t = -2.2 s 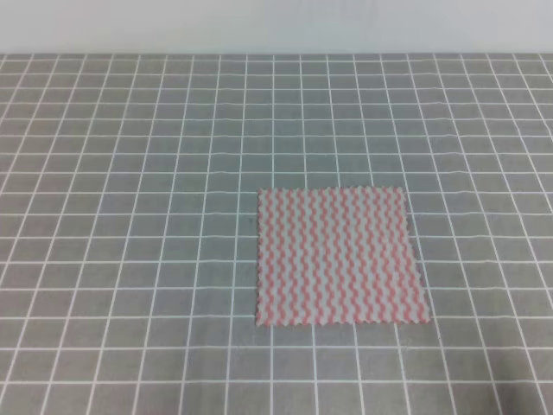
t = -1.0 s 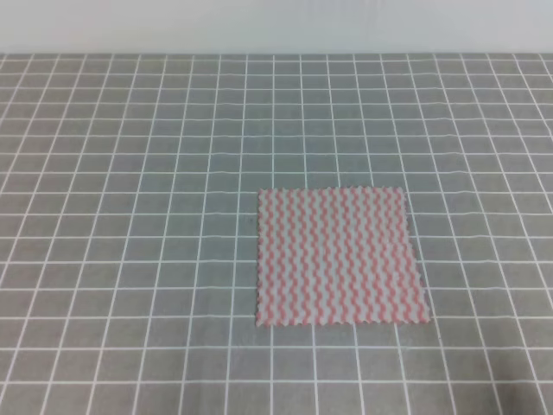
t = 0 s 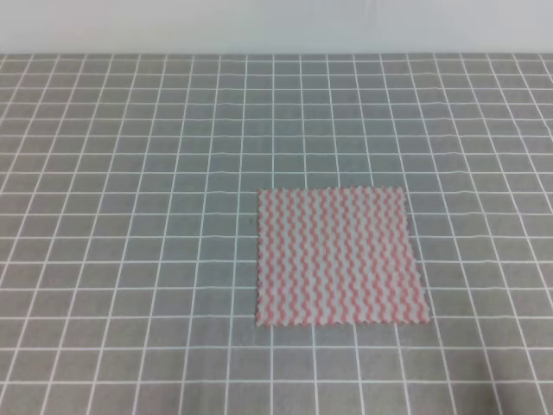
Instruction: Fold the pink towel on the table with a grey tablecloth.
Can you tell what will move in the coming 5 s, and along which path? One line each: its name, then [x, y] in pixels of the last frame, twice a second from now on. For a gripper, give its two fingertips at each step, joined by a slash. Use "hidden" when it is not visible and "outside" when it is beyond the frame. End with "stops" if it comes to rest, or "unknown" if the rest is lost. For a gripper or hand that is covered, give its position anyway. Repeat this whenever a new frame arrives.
left gripper: outside outside outside outside outside [66, 242]/[69, 282] [67, 243]/[71, 280] [68, 244]/[73, 277] [67, 242]/[72, 276] [69, 244]/[74, 278] [97, 276]/[95, 314]
right gripper: outside outside outside outside outside [508, 245]/[518, 262] [458, 264]/[474, 283] [406, 284]/[423, 304] [396, 288]/[408, 309] [400, 296]/[410, 313] [397, 271]/[403, 280]

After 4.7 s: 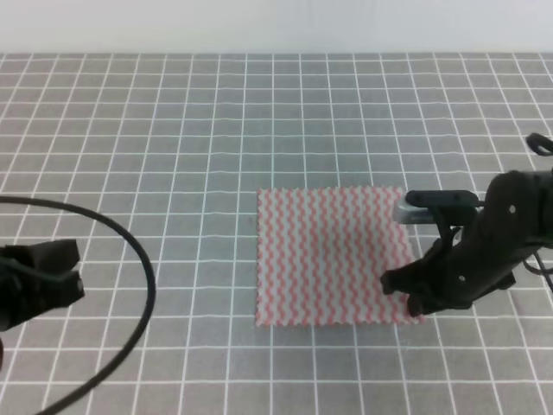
pink zigzag towel: [337, 256] [327, 247] [326, 244] [327, 239] [328, 237] [329, 234] [330, 231] [332, 227] [334, 223] [334, 220] [334, 217]
left gripper: [75, 249]/[78, 282] [112, 294]/[107, 335] [228, 260]/[207, 304] [257, 285]/[265, 303] [270, 289]/[281, 305] [281, 288]/[293, 301] [286, 276]/[295, 290] [281, 243]/[287, 250] [287, 220]/[292, 227] [286, 200]/[291, 208] [287, 194]/[292, 201]
right gripper: [406, 301]/[413, 312] [391, 251]/[397, 259] [387, 237]/[393, 245] [391, 227]/[397, 236] [388, 223]/[394, 231] [386, 219]/[391, 226] [386, 216]/[391, 224] [389, 223]/[395, 231] [388, 222]/[393, 229] [388, 219]/[394, 226] [396, 202]/[402, 210]

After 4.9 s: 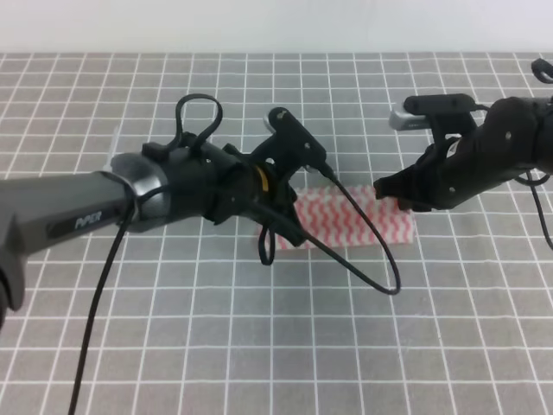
pink zigzag towel: [334, 217] [334, 218] [334, 213] [334, 214] [334, 208] [333, 208] [333, 208] [333, 208] [332, 208] [323, 209] [310, 212]
left gripper: [289, 193]/[293, 200] [283, 198]/[287, 206] [288, 183]/[291, 191] [283, 193]/[287, 201] [281, 176]/[287, 188] [242, 145]/[246, 164] [257, 177]/[267, 203] [268, 197]/[277, 220] [270, 201]/[278, 221] [269, 192]/[277, 214] [264, 162]/[273, 191]
right gripper: [397, 201]/[403, 208] [395, 207]/[400, 215] [392, 189]/[397, 197] [391, 198]/[397, 206] [387, 188]/[396, 197] [403, 159]/[416, 180] [391, 200]/[416, 208] [384, 218]/[414, 221] [388, 216]/[403, 217] [370, 202]/[375, 203] [335, 208]/[340, 209]

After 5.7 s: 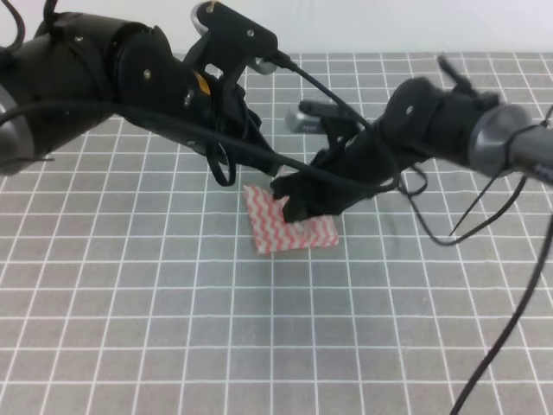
pink zigzag towel: [291, 217] [285, 217] [281, 217] stops
left gripper: [257, 121]/[268, 159] [257, 125]/[267, 161] [257, 126]/[266, 162] [256, 127]/[266, 163] [255, 129]/[265, 164] [254, 132]/[262, 167] [240, 120]/[250, 161] [194, 95]/[207, 149] [86, 117]/[88, 183] outside outside
right gripper: [285, 216]/[291, 218] [270, 220]/[276, 222] [261, 224]/[266, 227] [252, 229]/[258, 231] [241, 233]/[248, 235] [260, 208]/[272, 209] [278, 161]/[297, 165] [301, 96]/[328, 108] [396, 57]/[428, 81] outside outside

